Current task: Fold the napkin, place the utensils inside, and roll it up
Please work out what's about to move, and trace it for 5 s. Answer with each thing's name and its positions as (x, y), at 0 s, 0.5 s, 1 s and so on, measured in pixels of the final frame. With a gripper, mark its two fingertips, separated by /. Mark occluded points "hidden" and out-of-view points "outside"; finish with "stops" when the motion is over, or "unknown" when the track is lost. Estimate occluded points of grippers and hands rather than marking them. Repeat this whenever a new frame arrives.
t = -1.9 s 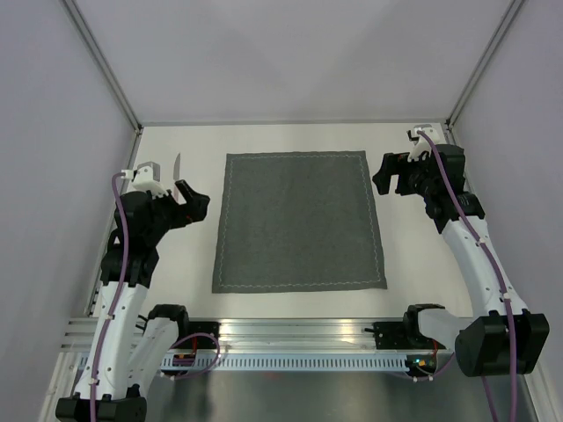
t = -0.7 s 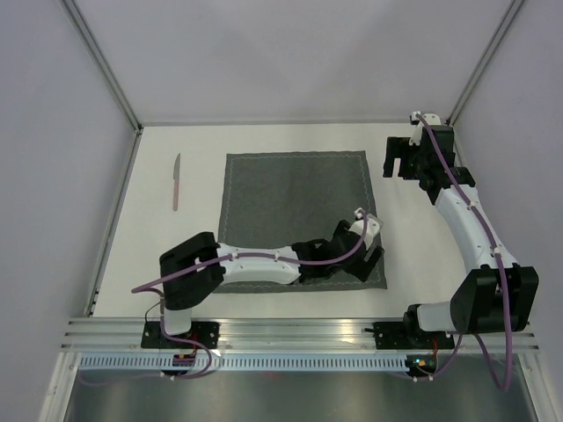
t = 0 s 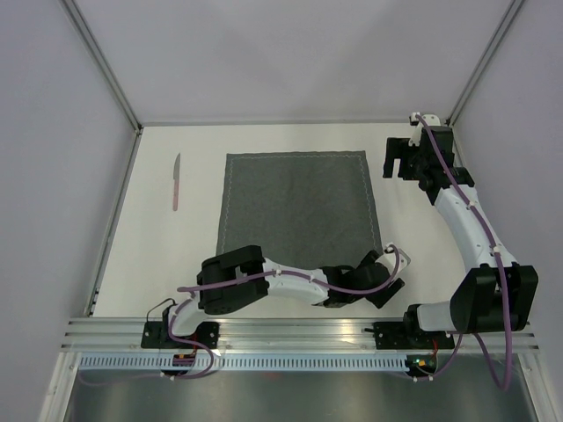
grey cloth napkin: (298, 221) (298, 221) (302, 223) (301, 223) (299, 221) (295, 219) (286, 213) (278, 207) (275, 204) stops
robot's left gripper: (375, 273)/(390, 291) (377, 277)/(389, 290) (384, 282)/(385, 283) (383, 273)/(383, 273) (359, 245)/(359, 245) (336, 216)/(336, 216) (303, 189)/(303, 189) (274, 169)/(274, 169) (263, 157)/(263, 157) (252, 157)/(252, 157) (248, 153)/(248, 153)

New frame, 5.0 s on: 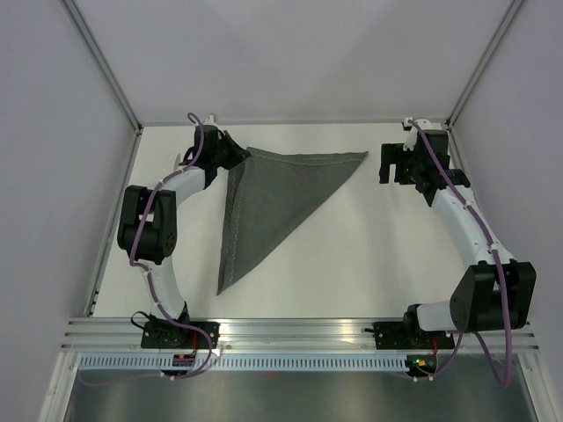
robot's left gripper: (248, 154)/(248, 154) (244, 156)/(244, 156) (242, 153)/(242, 153) (240, 154)/(240, 154) (239, 155)/(239, 155) (238, 151)/(238, 151) (236, 153)/(236, 153) (226, 160)/(237, 151) (190, 163)/(207, 153) (172, 185)/(185, 179) (175, 187)/(182, 184)
robot's right gripper: (381, 172)/(411, 170) (380, 172)/(410, 171) (380, 173)/(409, 171) (379, 173)/(409, 171) (379, 174)/(409, 172) (379, 174)/(409, 172) (379, 174)/(408, 172) (378, 174)/(407, 172) (374, 177)/(403, 174) stops

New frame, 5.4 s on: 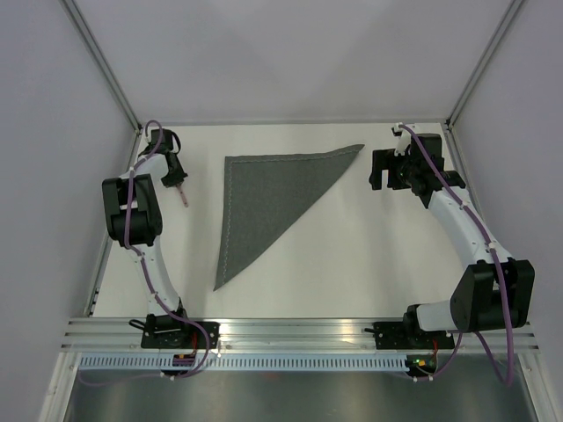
knife with pink handle: (178, 180) (192, 162) (246, 169) (291, 200) (297, 209) stops
robot's left gripper: (179, 185)/(179, 185) (187, 174)/(187, 174) (257, 171)/(257, 171) (292, 209)/(292, 209) (294, 213)/(294, 213) (293, 209)/(293, 209) (294, 210)/(294, 210) stops

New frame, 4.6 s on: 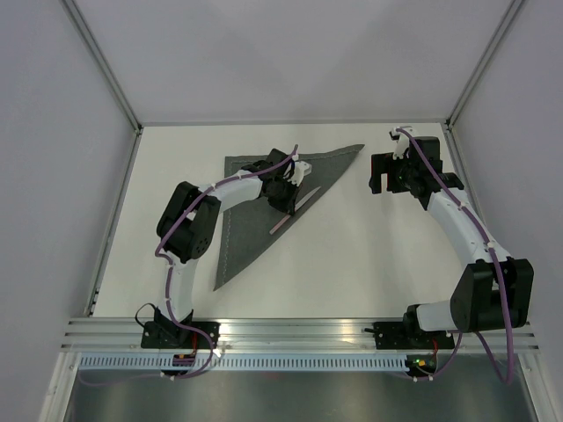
robot's left gripper: (293, 214)/(293, 214) (292, 213)/(295, 215) (290, 210)/(298, 215) (288, 186)/(299, 193) (218, 150)/(238, 154) (179, 196)/(199, 197) (172, 204)/(192, 204) (174, 207)/(194, 206) (177, 207)/(197, 207) stops
robot's right gripper: (371, 183)/(399, 179) (371, 183)/(399, 179) (371, 183)/(399, 179) (368, 185)/(395, 181) (308, 210)/(327, 194) (245, 276)/(250, 253) (232, 296)/(231, 276) (224, 300)/(222, 281) (218, 292)/(217, 279) (215, 285)/(215, 284) (216, 283)/(216, 283)

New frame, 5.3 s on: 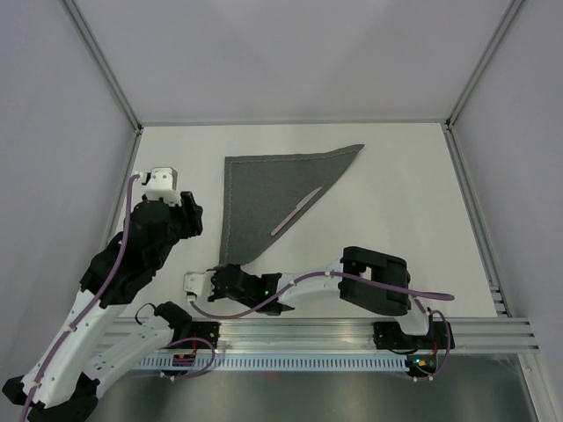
grey cloth napkin: (269, 199) (270, 195) (273, 192) (277, 189) stops
robot's left gripper: (181, 208)/(201, 207) (178, 207)/(198, 206) (181, 210)/(201, 208) (197, 213)/(215, 213) (222, 216)/(239, 215) (244, 216)/(260, 216) (254, 219)/(268, 219) (259, 216)/(272, 216) stops
robot's right gripper: (215, 269)/(215, 269) (232, 239)/(232, 239) (271, 203)/(271, 203) (294, 186)/(294, 186) (310, 182)/(310, 182) (313, 181)/(313, 181) (316, 184)/(326, 179) (325, 174)/(337, 169) (348, 148)/(362, 149) (351, 146)/(366, 152) (356, 146)/(366, 152)

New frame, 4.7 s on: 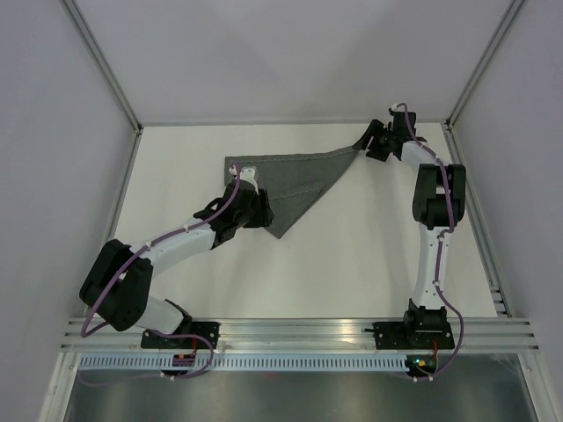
robot's left gripper: (259, 215)/(272, 215) (259, 216)/(272, 216) (259, 216)/(272, 216) (257, 215)/(269, 214) (248, 205)/(258, 204) (244, 208)/(253, 207) (243, 209)/(251, 208) (243, 209)/(251, 208) (243, 209)/(252, 208) (242, 209)/(251, 208) (236, 214)/(243, 212)
robot's right gripper: (355, 146)/(367, 154) (355, 146)/(362, 151) (357, 147)/(357, 148) (334, 139)/(334, 139) (293, 175)/(293, 175) (285, 204)/(285, 204) (282, 207)/(282, 207) (281, 210)/(282, 210) (279, 218)/(284, 211) (273, 214)/(279, 205) (300, 163)/(310, 157)

